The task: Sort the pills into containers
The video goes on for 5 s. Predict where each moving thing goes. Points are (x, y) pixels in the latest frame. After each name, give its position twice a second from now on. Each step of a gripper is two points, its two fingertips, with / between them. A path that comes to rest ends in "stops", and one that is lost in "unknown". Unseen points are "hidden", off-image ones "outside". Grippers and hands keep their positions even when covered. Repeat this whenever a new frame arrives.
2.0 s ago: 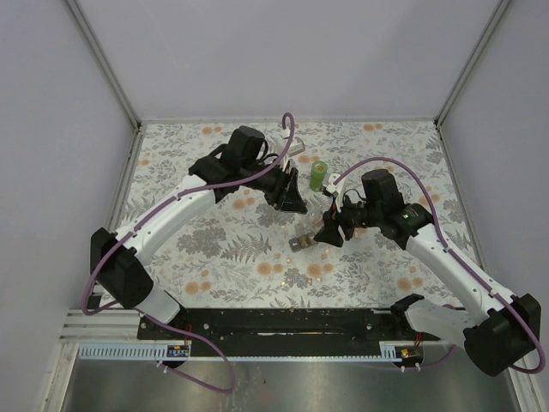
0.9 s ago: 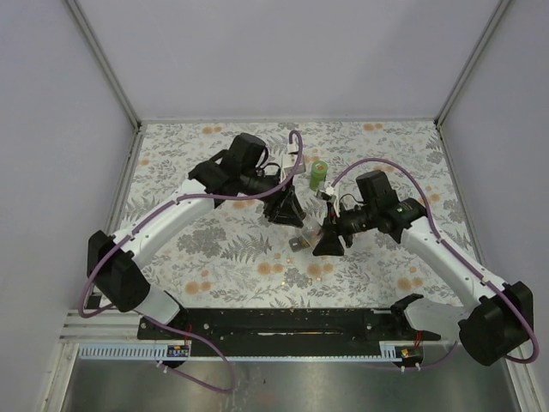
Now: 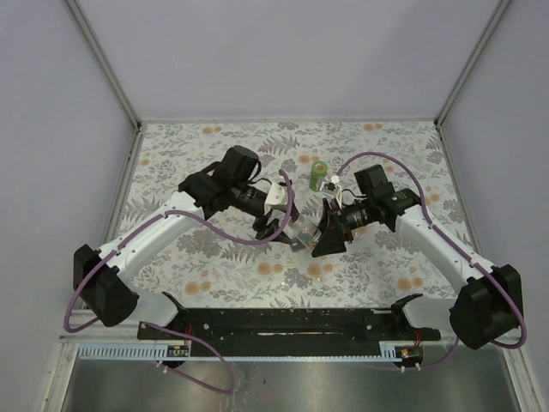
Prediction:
clear pill bottle with orange cap: (304, 228) (307, 226) (310, 221) (313, 218) (314, 219) (314, 218) (313, 221) (311, 227) (309, 229) stops
robot's left gripper: (301, 219)/(294, 243) (295, 209)/(290, 236) (298, 208)/(299, 222) (299, 203)/(307, 211) (300, 208)/(307, 214) (302, 205)/(309, 211) (303, 207)/(308, 212) (302, 218)/(304, 225) (302, 216)/(303, 227) (299, 219)/(297, 233) (302, 220)/(298, 234)
robot's right gripper: (312, 254)/(309, 244) (313, 251)/(312, 239) (314, 243)/(317, 228) (315, 238)/(321, 223) (315, 236)/(321, 221) (315, 237)/(321, 221) (315, 239)/(321, 224) (314, 252)/(317, 237) (314, 252)/(315, 240) (313, 255)/(311, 245) (314, 255)/(311, 247)

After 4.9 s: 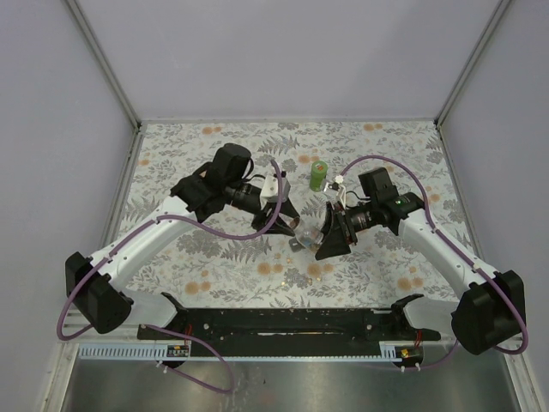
clear pill bottle with orange cap: (306, 232) (304, 230) (305, 227) (309, 225) (312, 221) (314, 220) (314, 221) (313, 223) (309, 224) (305, 225) (301, 226)
robot's left gripper: (301, 221)/(297, 235) (308, 221)/(301, 243) (305, 217)/(296, 245) (298, 203)/(295, 226) (295, 194)/(302, 208) (296, 205)/(305, 213) (299, 209)/(304, 213) (300, 211)/(304, 217) (300, 213)/(299, 225) (299, 219)/(293, 236) (300, 217)/(288, 248)
robot's right gripper: (314, 255)/(311, 247) (314, 251)/(309, 242) (315, 250)/(312, 237) (316, 247)/(315, 232) (315, 242)/(318, 226) (316, 241)/(319, 225) (316, 240)/(320, 224) (315, 242)/(318, 226) (312, 247)/(314, 232) (311, 251)/(312, 238) (310, 250)/(310, 237)

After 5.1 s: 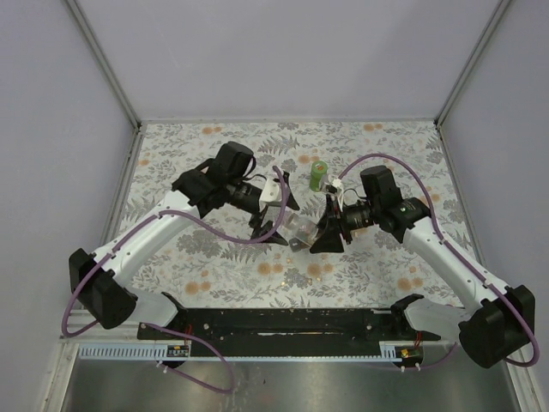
clear pill bottle with orange cap: (300, 227) (310, 213) (315, 201) (316, 200) (316, 201) (311, 205) (303, 214) (298, 216) (297, 209) (304, 201) (312, 192)
robot's left gripper: (299, 210)/(289, 242) (293, 187)/(295, 209) (297, 183)/(303, 190) (299, 189)/(306, 193) (301, 191)/(306, 194) (301, 195)/(303, 203) (298, 203)/(294, 216) (294, 207)/(287, 222) (298, 195)/(287, 229) (287, 173)/(289, 190) (292, 167)/(301, 172)
robot's right gripper: (310, 249)/(310, 236) (314, 238)/(318, 221) (316, 218)/(323, 200) (317, 217)/(324, 199) (316, 219)/(323, 200) (311, 228)/(316, 211) (307, 239)/(306, 226) (307, 240)/(301, 232) (304, 232)/(300, 220) (311, 225)/(315, 207) (316, 211)/(325, 194)

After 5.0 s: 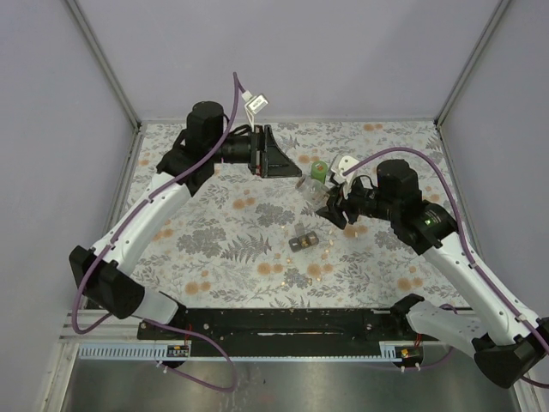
clear pill bottle with orange cap: (313, 191) (318, 189) (320, 188) (317, 193) (311, 202) (303, 208) (297, 203) (302, 196) (309, 195) (313, 192) (317, 193)
robot's left gripper: (293, 167)/(302, 171) (301, 180)/(312, 178) (304, 181)/(311, 179) (305, 184)/(310, 184) (301, 189)/(304, 193) (297, 195)/(295, 206) (292, 208)/(288, 219) (291, 202)/(280, 229) (284, 173)/(285, 190) (297, 169)/(309, 176) (304, 180)/(311, 182)
robot's right gripper: (317, 211)/(325, 193) (320, 205)/(330, 188) (320, 205)/(330, 188) (318, 210)/(327, 192) (310, 220)/(317, 204) (304, 231)/(302, 219) (307, 230)/(298, 223) (303, 221)/(300, 209) (309, 219)/(313, 202) (312, 212)/(320, 195) (314, 212)/(323, 196)

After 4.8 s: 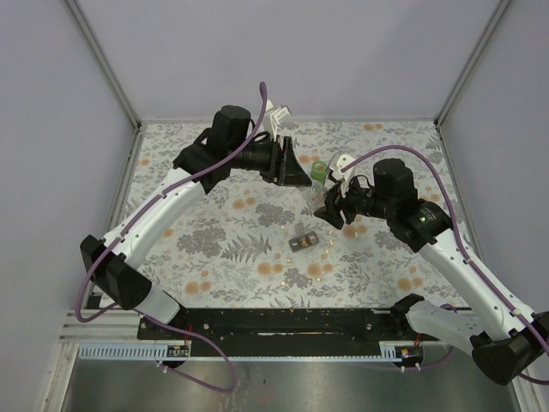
clear pill bottle with orange cap: (317, 192) (317, 193) (313, 200) (311, 201) (309, 202) (309, 202) (312, 201) (312, 201) (304, 197) (287, 188) (275, 177)
robot's left gripper: (303, 179)/(311, 182) (305, 181)/(311, 184) (305, 185)/(309, 191) (305, 186)/(308, 194) (304, 189)/(302, 201) (306, 187)/(303, 209) (309, 187)/(308, 199) (310, 188)/(309, 199) (304, 185)/(303, 196) (276, 168)/(280, 179) (269, 165)/(276, 173)
robot's right gripper: (314, 212)/(323, 196) (314, 213)/(323, 196) (312, 219)/(318, 204) (310, 222)/(316, 207) (305, 228)/(307, 214) (306, 226)/(308, 212) (307, 226)/(309, 211) (308, 227)/(311, 212) (307, 229)/(314, 204) (310, 226)/(320, 200) (311, 222)/(323, 197)

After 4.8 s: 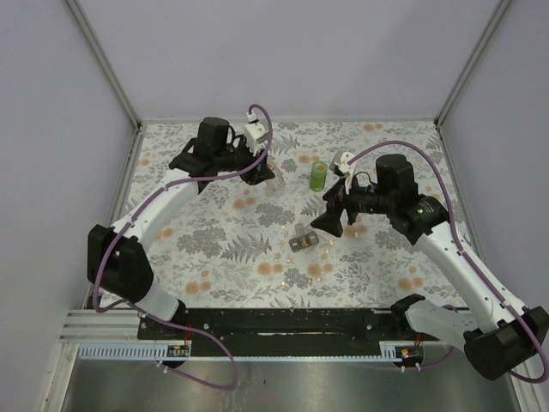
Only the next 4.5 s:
robot's left gripper: (268, 165)/(274, 174) (273, 162)/(280, 169) (275, 163)/(282, 170) (275, 167)/(282, 174) (272, 167)/(284, 178) (267, 168)/(284, 184) (247, 149)/(266, 166) (260, 205)/(271, 225) (273, 230)/(276, 255) (290, 237)/(290, 261)
robot's right gripper: (311, 223)/(322, 198) (311, 223)/(323, 199) (312, 221)/(324, 197) (312, 222)/(325, 198) (312, 222)/(325, 198) (314, 224)/(328, 200) (315, 228)/(329, 206) (309, 229)/(320, 210) (305, 228)/(314, 214) (303, 231)/(311, 220)

